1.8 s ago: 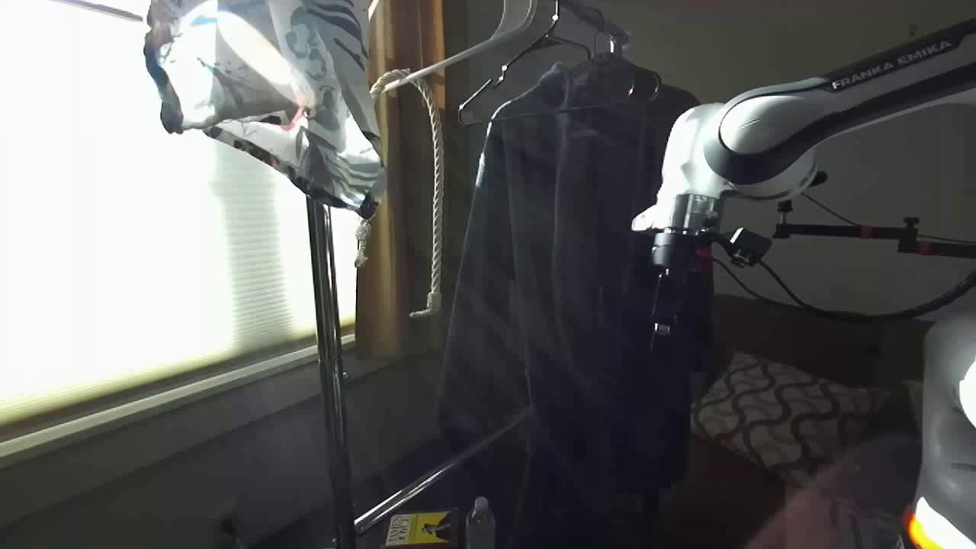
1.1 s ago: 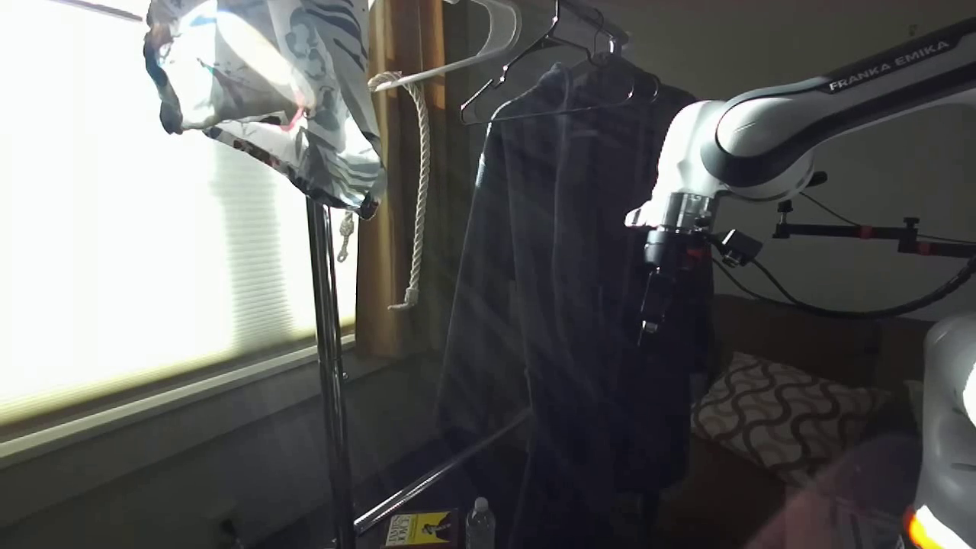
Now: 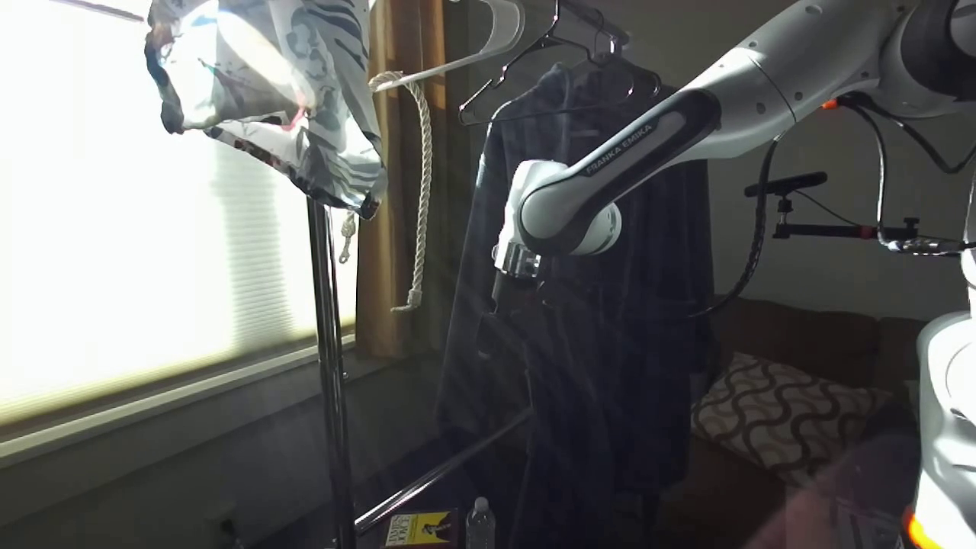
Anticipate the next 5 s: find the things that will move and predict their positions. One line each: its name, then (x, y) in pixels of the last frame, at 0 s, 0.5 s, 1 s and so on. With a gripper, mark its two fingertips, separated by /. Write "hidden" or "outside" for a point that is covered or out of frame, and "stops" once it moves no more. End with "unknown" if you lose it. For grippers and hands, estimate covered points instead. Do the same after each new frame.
gripper: (510, 359)/(486, 371) (504, 361)/(479, 374) (469, 390)/(444, 407) (462, 417)/(436, 436) (479, 431)/(454, 450) (495, 451)/(468, 468) (494, 473)/(467, 492) (492, 475)/(466, 493) (491, 481)/(470, 496) (493, 490)/(474, 504) (495, 497)/(478, 510)

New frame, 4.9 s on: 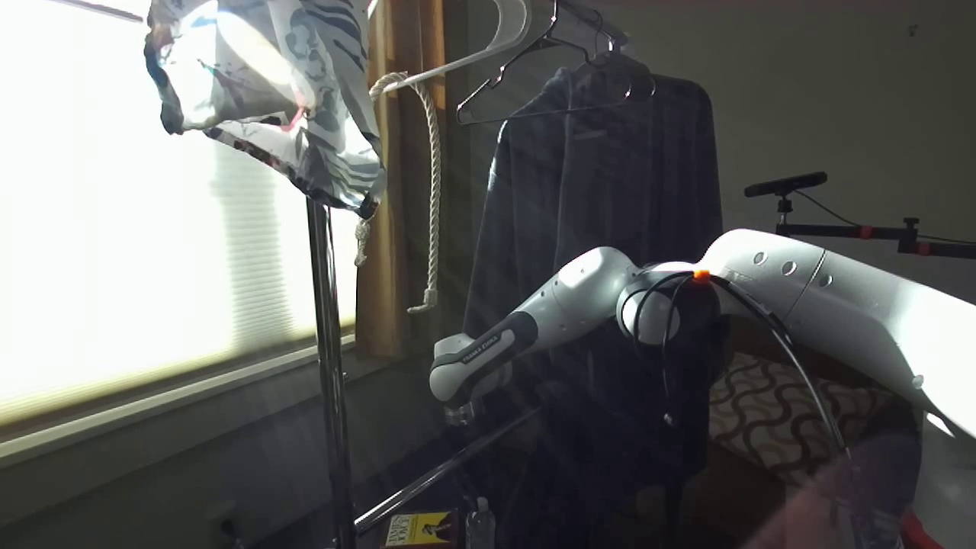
clear plastic water bottle: (480, 531) (480, 531) (480, 531) (468, 526) (428, 501) (392, 457) (388, 414) (392, 383) (406, 379) (421, 372) (458, 341)
gripper: (495, 495)/(477, 509) (494, 500)/(480, 511) (492, 500)/(478, 511) (486, 502)/(477, 509) (446, 470)/(437, 475) (408, 417)/(399, 421) (403, 367)/(394, 369) (421, 346)/(412, 348) (431, 335)/(423, 337) (429, 339)/(422, 342) (439, 320)/(437, 325)

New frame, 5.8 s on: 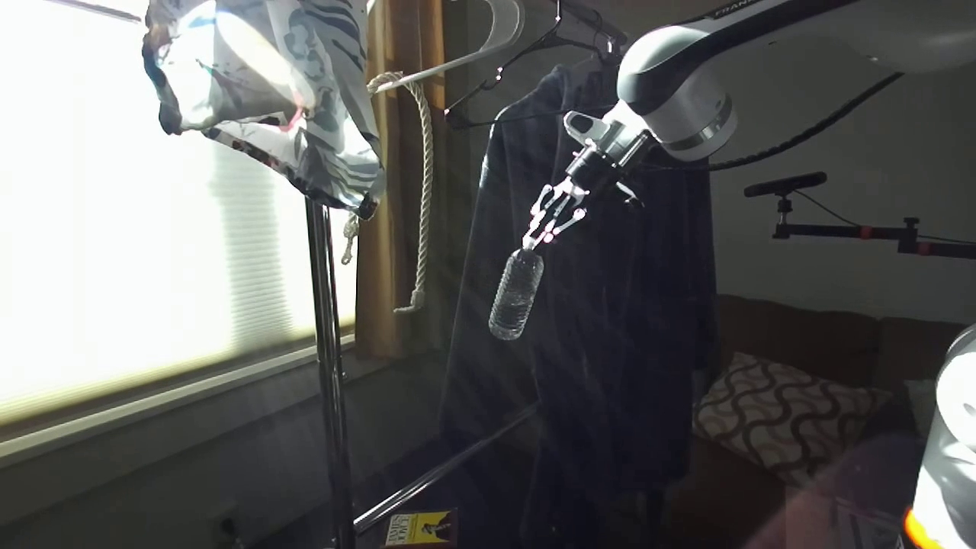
clear plastic water bottle: (517, 291) (559, 306) (611, 284) (611, 275) (649, 278) (656, 263) (662, 246) (673, 239) (680, 239) (686, 240) (675, 252)
black clothes hanger: (552, 76) (543, 73) (548, 76) (545, 75) (547, 76) (562, 72) (549, 72) (531, 77) (540, 78) (549, 79) (555, 77)
gripper: (529, 245)/(537, 253) (566, 261)/(574, 268) (611, 239)/(619, 244) (611, 230)/(615, 235) (645, 237)/(650, 241) (659, 229)/(663, 233) (661, 200)/(662, 204) (676, 205)/(676, 210) (681, 205)/(682, 211) (683, 201)/(684, 208) (670, 218)/(672, 226)

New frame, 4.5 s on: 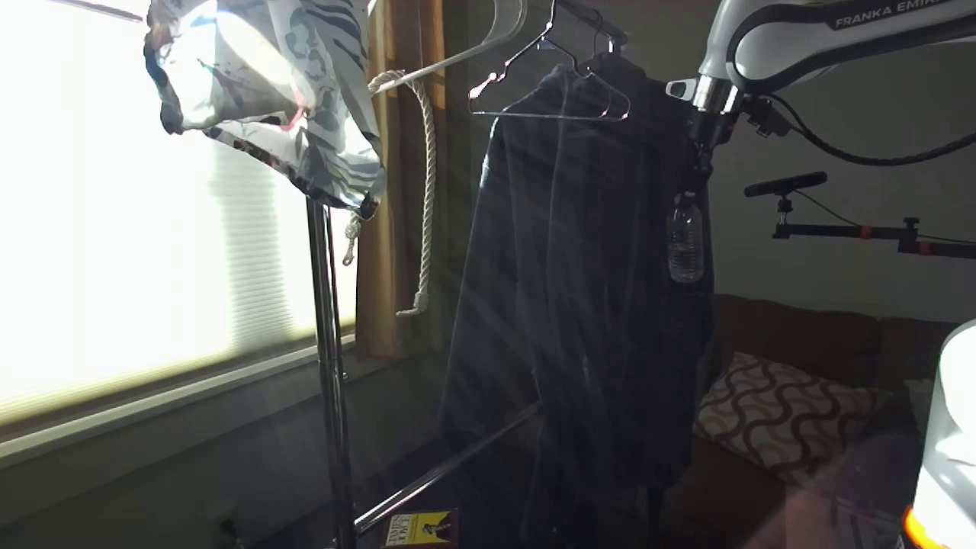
clear plastic water bottle: (686, 239) (676, 251) (668, 251) (665, 262) (660, 272) (656, 257) (673, 250) (680, 251) (676, 254) (671, 256) (691, 256)
gripper: (683, 200)/(685, 207) (671, 216)/(673, 224) (664, 220)/(665, 229) (660, 226)/(661, 234) (658, 246)/(659, 254) (654, 218)/(654, 226) (685, 210)/(681, 216) (687, 214)/(683, 220) (682, 226)/(677, 232) (679, 222)/(675, 228) (704, 225)/(700, 231)

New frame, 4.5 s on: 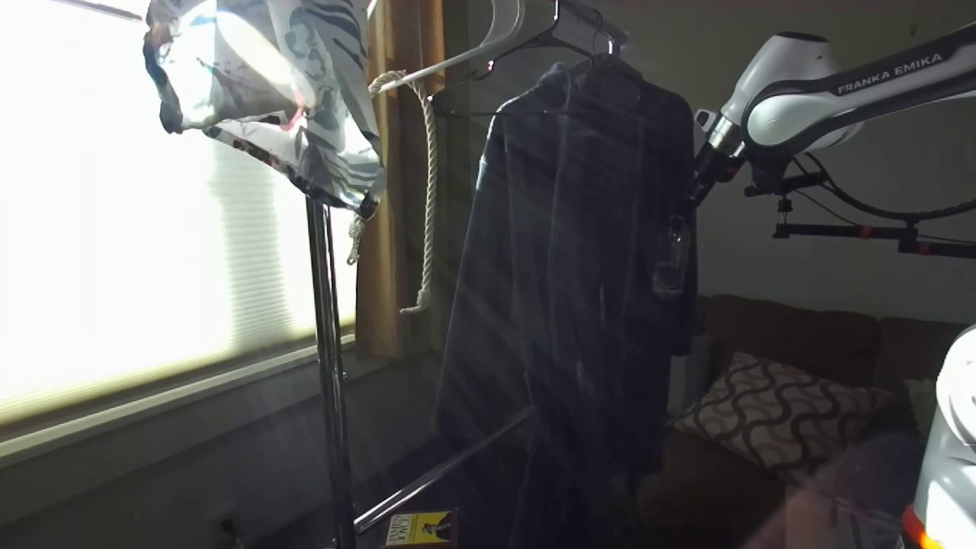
clear plastic water bottle: (671, 256) (693, 256) (714, 255) (720, 253) (715, 251) (705, 250) (679, 255) (688, 251) (688, 255) (679, 265) (653, 258)
gripper: (679, 222)/(674, 228) (708, 223)/(704, 229) (729, 209)/(725, 215) (737, 218)/(734, 223) (749, 214)/(746, 216) (725, 207)/(721, 211) (697, 218)/(692, 222) (702, 211)/(696, 216) (705, 216)/(699, 221) (692, 229)/(686, 234) (666, 224)/(659, 229)

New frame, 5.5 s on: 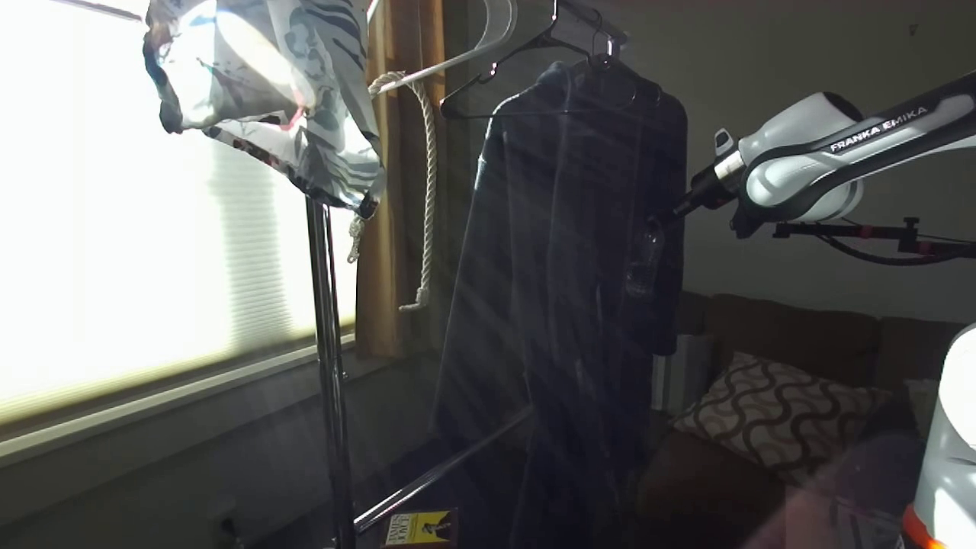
clear plastic water bottle: (644, 261) (635, 272) (630, 274) (635, 247) (640, 215) (644, 239) (642, 265) (644, 285) (662, 290) (720, 248) (753, 259)
metal clothes rack: (458, 274) (458, 274) (458, 274) (447, 274) (435, 274) stops
black clothes hanger: (551, 76) (551, 76) (548, 76) (540, 74) stops
white rope: (396, 186) (394, 186) (397, 186) (380, 186) (358, 186) (372, 186) (379, 186) (374, 186) (363, 186) (390, 186) (368, 188)
white clothes hanger: (444, 37) (444, 37) (444, 37) (428, 32) (409, 27) (414, 31) (417, 32) (415, 30) (410, 28) (420, 31) (409, 27)
patterned white cloth: (271, 88) (271, 88) (271, 88) (253, 88) (232, 87) stops
gripper: (655, 224)/(648, 229) (636, 236)/(629, 241) (628, 243)/(621, 248) (625, 216)/(617, 219) (642, 185)/(633, 186) (651, 204)/(642, 206) (643, 231)/(635, 236) (636, 256)/(630, 261) (655, 254)/(649, 259) (720, 206)/(716, 210) (753, 221)/(749, 222)

